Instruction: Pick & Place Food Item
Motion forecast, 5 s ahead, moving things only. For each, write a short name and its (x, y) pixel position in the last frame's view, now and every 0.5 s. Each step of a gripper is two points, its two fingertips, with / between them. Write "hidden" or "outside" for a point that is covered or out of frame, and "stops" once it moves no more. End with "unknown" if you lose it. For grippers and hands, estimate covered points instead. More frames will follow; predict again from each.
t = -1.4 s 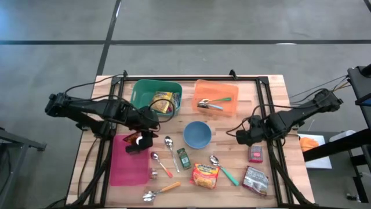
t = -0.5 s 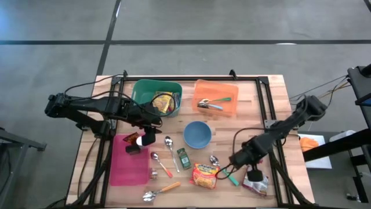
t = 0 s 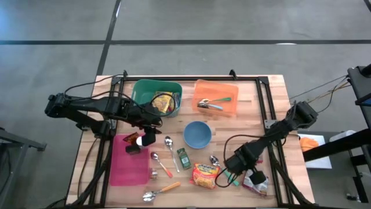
maroon and silver snack packet: (256, 181) (257, 183) (258, 186) (259, 189) (255, 186) (251, 183) (242, 170) (231, 156) (228, 143) (230, 132) (228, 130)
robot's left gripper: (160, 125)/(161, 133) (160, 125)/(161, 133) (161, 125)/(161, 133) (160, 126)/(161, 133) (160, 126)/(161, 133) (164, 125)/(165, 132) (166, 121)/(168, 128) (167, 118)/(169, 125) (169, 114)/(171, 121) (176, 109)/(178, 116) (195, 111)/(196, 123)
robot's right gripper: (255, 179)/(248, 167) (257, 183)/(248, 172) (255, 180)/(250, 174) (256, 176)/(254, 173) (255, 174)/(255, 174) (251, 171)/(251, 171) (243, 160)/(243, 160) (236, 149)/(236, 149) (233, 141)/(233, 141) (235, 129)/(235, 129) (234, 121)/(234, 121)

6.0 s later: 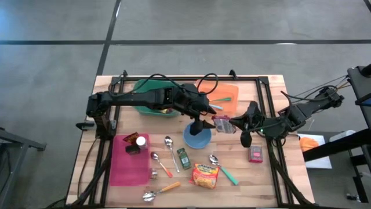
maroon and silver snack packet: (224, 124) (223, 126) (222, 127) (220, 126) (210, 120) (184, 101) (161, 89) hidden hidden hidden hidden
robot's left gripper: (216, 114)/(215, 128) (216, 117)/(215, 128) (216, 121)/(215, 123) (215, 121)/(215, 121) (207, 117)/(207, 118) (179, 92)/(179, 92) (154, 85)/(154, 85) (156, 94)/(156, 94) (158, 97)/(158, 97) (157, 96)/(159, 98) (155, 96)/(162, 101)
robot's right gripper: (229, 121)/(229, 121) (226, 121)/(226, 121) (226, 122)/(226, 122) (226, 122)/(226, 122) (223, 123)/(226, 117) (221, 115)/(228, 106) stops

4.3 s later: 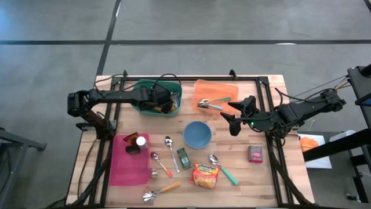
teal-handled spoon: (224, 170) (224, 170) (224, 170) (224, 170) (224, 170) (224, 170) (224, 170) (224, 171) (225, 159) (226, 126) (223, 97)
robot's left gripper: (158, 97)/(159, 97) (156, 97)/(161, 100) (158, 94)/(166, 100) (160, 92)/(168, 99) (161, 93)/(168, 100) (161, 93)/(168, 101) (156, 96)/(163, 103) (155, 97)/(162, 104) (155, 97)/(162, 104) (158, 101)/(166, 107) (162, 105)/(170, 111)
robot's right gripper: (221, 113)/(228, 104) (221, 113)/(228, 104) (219, 125)/(224, 118) (221, 154)/(225, 145) (227, 169)/(228, 157) (223, 177)/(223, 165) (224, 171)/(225, 166) (226, 168)/(226, 167) (225, 157)/(225, 156) (224, 126)/(224, 125) (221, 95)/(222, 95)

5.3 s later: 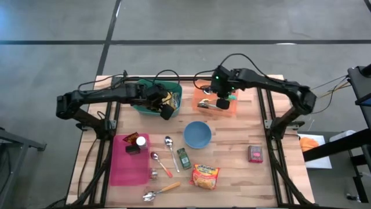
teal-handled spoon: (220, 93) (216, 102) (215, 105) stops
robot's left gripper: (162, 105)/(170, 111) (163, 105)/(170, 110) (163, 105)/(170, 110) (163, 105)/(170, 111) (163, 105)/(170, 110) (162, 105)/(170, 111) (161, 115)/(169, 120) (160, 128)/(168, 133) (162, 138)/(169, 145) (168, 145)/(176, 148) (169, 148)/(176, 151)
robot's right gripper: (218, 95)/(218, 94) (215, 103)/(215, 102) (214, 105)/(214, 105) (214, 107)/(214, 107) (213, 108)/(214, 107) (214, 110)/(217, 104) (213, 103)/(219, 98) (214, 118)/(219, 112) (217, 145)/(221, 138) (219, 165)/(224, 159) (217, 171)/(222, 166)

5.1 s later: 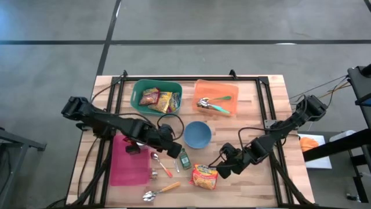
all-metal spoon: (172, 153) (172, 153) (172, 153) (173, 152) (173, 151) (171, 150) (170, 148) (171, 143) (174, 136) (182, 131) (190, 126)
robot's left gripper: (170, 148)/(177, 151) (166, 145)/(172, 147) (167, 149)/(172, 151) (168, 148)/(174, 149) (168, 146)/(173, 147) (169, 145)/(170, 146) (171, 142)/(172, 142) (173, 140)/(173, 140) (176, 130)/(176, 130) (191, 124)/(191, 124) (193, 122)/(193, 123)
robot's right gripper: (217, 170)/(222, 165) (215, 170)/(221, 166) (215, 171)/(220, 166) (215, 171)/(220, 167) (215, 173)/(220, 168) (216, 174)/(220, 168) (216, 174)/(220, 169) (215, 173)/(219, 167) (210, 160)/(214, 155) (201, 139)/(203, 135) (197, 132)/(199, 129)

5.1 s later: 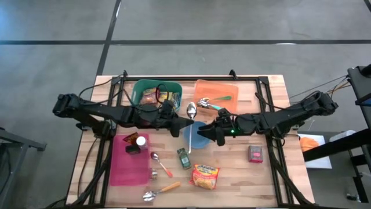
all-metal spoon: (191, 125) (198, 124) (201, 124) (200, 122) (203, 110) (210, 93) (216, 88) (216, 96) (215, 105) (214, 107) (213, 108)
robot's left gripper: (194, 122)/(194, 122) (202, 122)/(202, 122) (203, 122)/(203, 122) (203, 122)/(203, 123) (200, 120)/(202, 123) (179, 114)/(183, 120) (175, 119)/(178, 125) (174, 117)/(179, 121) (174, 113)/(179, 118) stops
robot's right gripper: (197, 132)/(199, 129) (197, 133)/(198, 129) (198, 132)/(198, 131) (198, 132)/(198, 132) (200, 119)/(200, 119) (211, 99)/(211, 99) (217, 93)/(217, 93) (219, 100)/(219, 100) (218, 107)/(218, 107) (217, 108)/(217, 108) (216, 110)/(218, 107)

